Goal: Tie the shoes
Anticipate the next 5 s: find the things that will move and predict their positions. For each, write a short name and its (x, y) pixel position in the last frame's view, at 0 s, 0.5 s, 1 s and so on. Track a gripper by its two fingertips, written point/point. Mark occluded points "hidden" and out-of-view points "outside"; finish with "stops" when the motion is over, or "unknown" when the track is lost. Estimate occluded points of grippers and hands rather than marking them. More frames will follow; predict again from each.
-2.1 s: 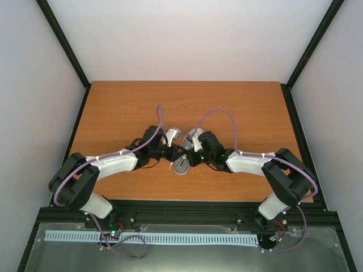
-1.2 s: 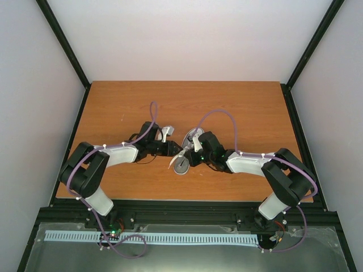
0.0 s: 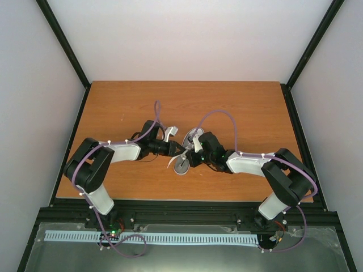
robot's right gripper: (184, 155)/(185, 155) (184, 155)/(185, 155) (185, 155)/(185, 155) (186, 153)/(187, 153) (189, 155)/(196, 152) (181, 156)/(189, 151) (189, 151)/(189, 151) (189, 155)/(190, 155) (189, 155)/(198, 151) (181, 149)/(187, 146) (182, 152)/(184, 151)

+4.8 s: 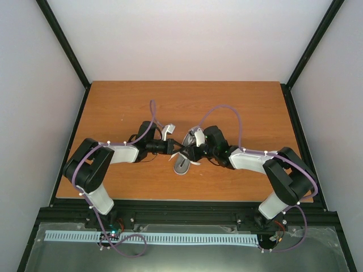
robot's right gripper: (180, 151)/(184, 149) (183, 153)/(185, 152) (185, 155)/(186, 155) (186, 155)/(186, 155) (186, 155)/(186, 155) (186, 155)/(186, 155) (186, 155)/(186, 155) (185, 155)/(187, 154) (187, 154)/(193, 150) (187, 157)/(191, 155) (191, 154)/(191, 154)

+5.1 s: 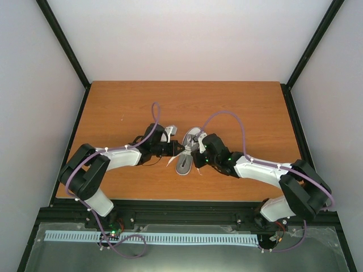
robot's left gripper: (183, 148)/(183, 148) (181, 146)/(181, 146) (176, 144)/(180, 143) (182, 144)/(185, 144) (184, 148)/(184, 148) (181, 144)/(181, 144) (179, 145)/(179, 145) (177, 145)/(177, 145) (174, 145)/(174, 145) (172, 144)/(172, 144) (171, 146)/(171, 146)
robot's right gripper: (192, 153)/(192, 153) (194, 155)/(194, 154) (194, 155)/(194, 155) (194, 156)/(194, 156) (194, 156)/(194, 156) (194, 157)/(194, 157) (196, 155)/(197, 155) (197, 147)/(197, 147) (199, 145)/(199, 145) (204, 149)/(204, 149) (205, 151)/(205, 151)

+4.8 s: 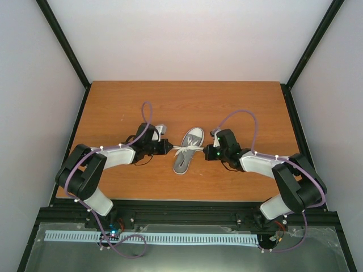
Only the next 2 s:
robot's left gripper: (171, 146)/(171, 146) (170, 147)/(170, 146) (170, 146)/(170, 146) (161, 137)/(175, 138) (105, 125)/(119, 116)
robot's right gripper: (204, 150)/(204, 150) (205, 151)/(206, 151) (205, 152)/(206, 152) (199, 147)/(215, 145) (245, 123)/(263, 129)

